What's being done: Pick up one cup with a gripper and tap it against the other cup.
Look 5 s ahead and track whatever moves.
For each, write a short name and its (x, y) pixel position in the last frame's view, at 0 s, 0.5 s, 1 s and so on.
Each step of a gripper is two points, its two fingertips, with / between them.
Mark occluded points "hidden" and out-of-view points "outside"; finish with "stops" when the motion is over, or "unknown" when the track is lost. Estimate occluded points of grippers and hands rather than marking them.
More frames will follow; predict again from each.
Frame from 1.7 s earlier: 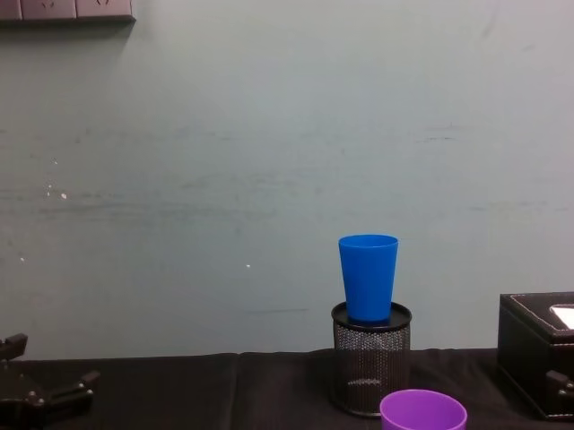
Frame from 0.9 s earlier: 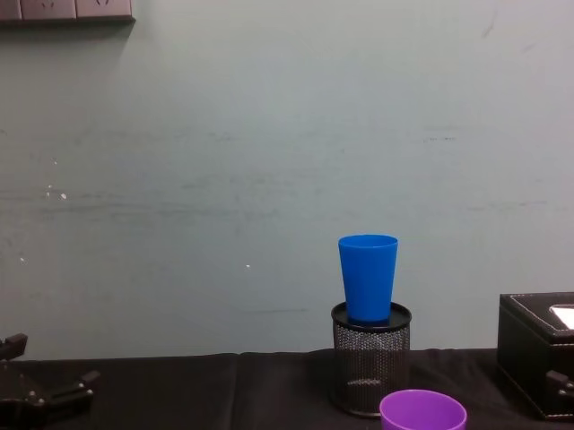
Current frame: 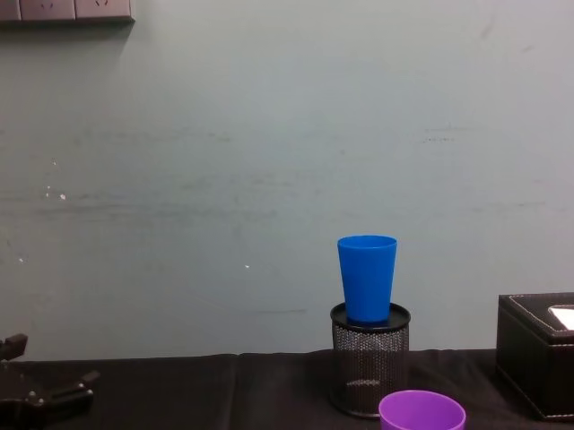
purple plastic cup: (422, 428) (422, 428) (421, 428) (422, 423) (434, 386) (445, 356) stops
right gripper: outside (377, 428)/(463, 414) (376, 428)/(456, 413) (376, 417)/(447, 400) (382, 357)/(454, 342) (393, 325)/(465, 313) stops

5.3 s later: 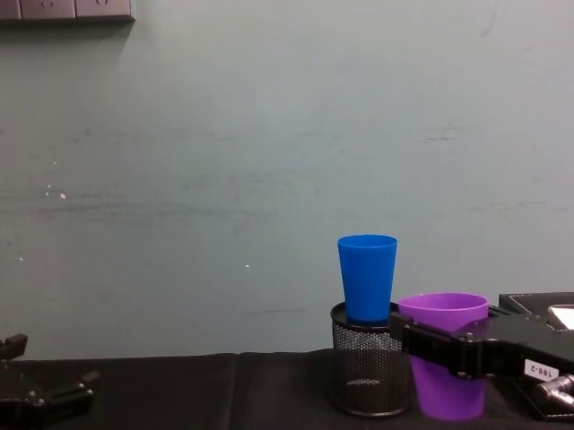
purple plastic cup: (445, 356) (445, 356) (445, 356) (445, 356) (445, 356) (445, 356) (445, 356) (445, 356) (445, 356) (444, 355) (436, 345)
right gripper: (393, 325)/(465, 313) (393, 325)/(465, 313) (393, 325)/(465, 313) (393, 325)/(465, 313) (393, 325)/(465, 313) (393, 325)/(465, 313) (393, 325)/(465, 313) (393, 325)/(465, 313) (393, 325)/(465, 313) (392, 325)/(464, 312) (386, 316)/(455, 304)

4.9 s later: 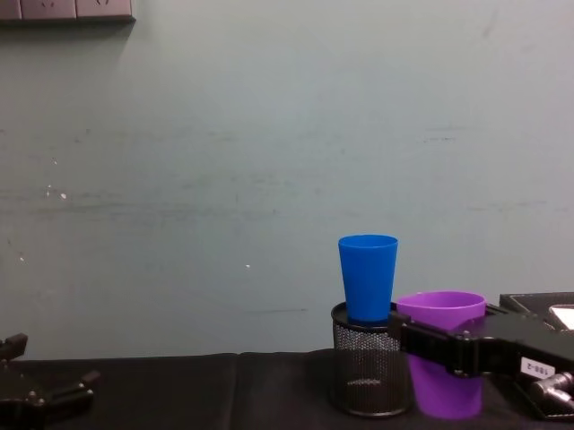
purple plastic cup: (442, 353) (411, 313) (388, 293) stops
right gripper: (391, 323)/(462, 311) (365, 285)/(429, 277) (349, 268)/(405, 262) stops

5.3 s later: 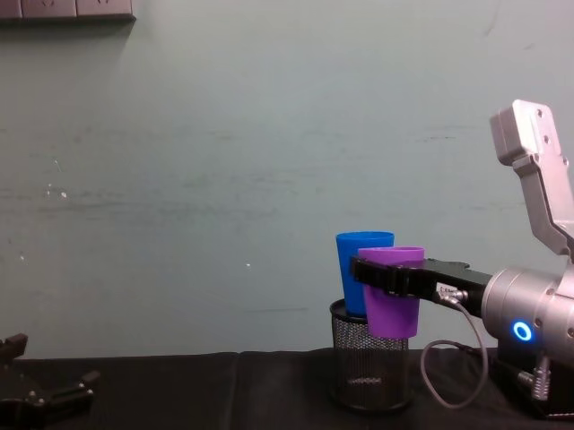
purple plastic cup: (392, 291) (392, 291) (392, 291) (392, 291) (392, 291) (392, 291) (392, 291) (392, 291) (398, 354) (404, 417) (411, 428)
right gripper: (352, 266)/(409, 262) (352, 266)/(409, 262) (352, 266)/(409, 262) (352, 266)/(409, 262) (352, 266)/(409, 262) (352, 266)/(409, 262) (352, 266)/(409, 262) (352, 266)/(409, 262) (355, 332)/(418, 322) (358, 399)/(426, 382) (399, 368)/(472, 350)

